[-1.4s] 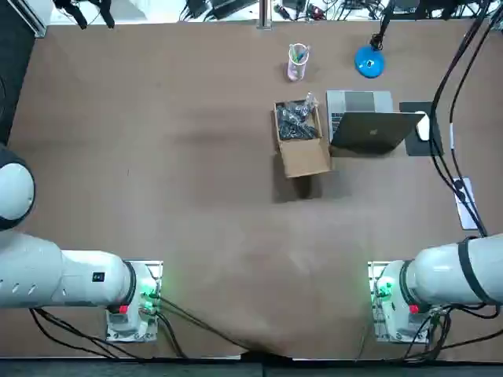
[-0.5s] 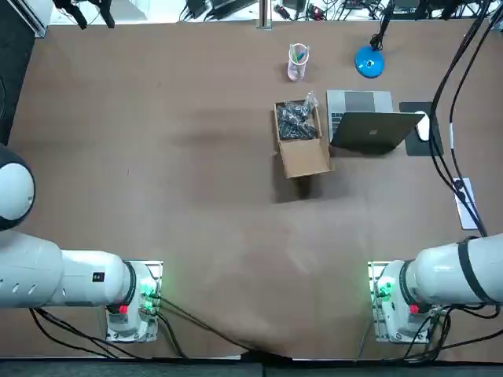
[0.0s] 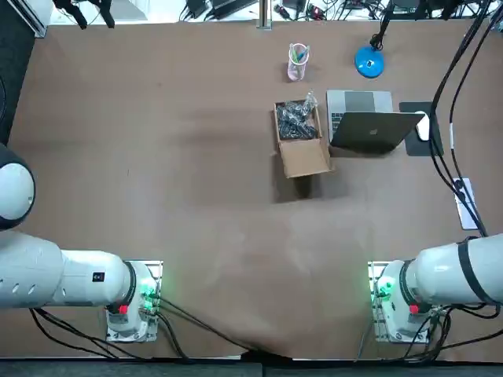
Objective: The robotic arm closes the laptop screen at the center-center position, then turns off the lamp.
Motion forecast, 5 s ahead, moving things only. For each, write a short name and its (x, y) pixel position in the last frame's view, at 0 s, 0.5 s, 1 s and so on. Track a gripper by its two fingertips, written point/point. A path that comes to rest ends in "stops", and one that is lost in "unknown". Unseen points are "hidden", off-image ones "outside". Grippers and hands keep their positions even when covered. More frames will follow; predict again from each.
right gripper: (417, 19)/(445, 19) (418, 37)/(447, 36) (419, 54)/(449, 53) (417, 81)/(446, 79) (415, 110)/(430, 110) (412, 121)/(417, 120) (401, 126)/(406, 126) (389, 131)/(394, 132) (382, 132)/(386, 132) (380, 124)/(385, 124) (376, 111)/(381, 112)

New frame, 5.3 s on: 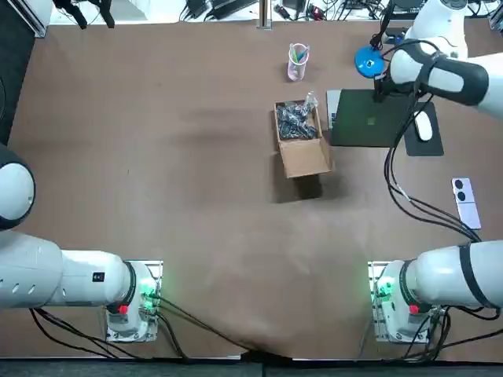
right gripper: (375, 101)/(380, 102) (369, 94)/(375, 95) (365, 99)/(370, 99) (360, 102)/(365, 103) (360, 100)/(364, 100) (363, 89)/(368, 90) (366, 79)/(371, 79) (362, 70)/(367, 71) (359, 61)/(363, 62) (356, 56)/(361, 57) (356, 58)/(360, 59)

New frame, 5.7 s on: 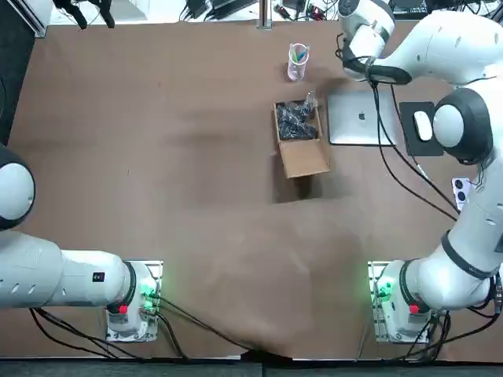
right gripper: (355, 60)/(359, 60) (359, 60)/(362, 61) (362, 60)/(365, 61) (363, 62)/(367, 62) stops

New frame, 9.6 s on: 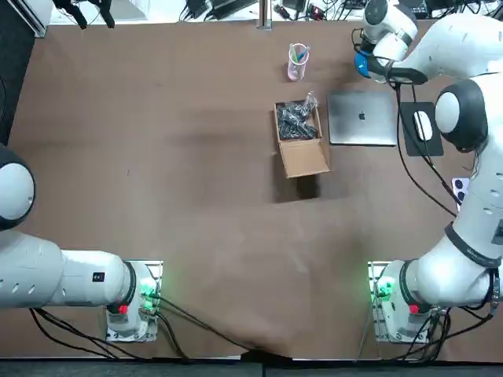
right gripper: (369, 57)/(373, 58) (365, 55)/(369, 56) (359, 52)/(363, 53) (355, 50)/(362, 51) (365, 47)/(375, 47) (394, 40)/(411, 42) (417, 36)/(441, 38) (439, 33)/(469, 34) (433, 37)/(463, 38) (432, 34)/(462, 35) (431, 30)/(461, 31)

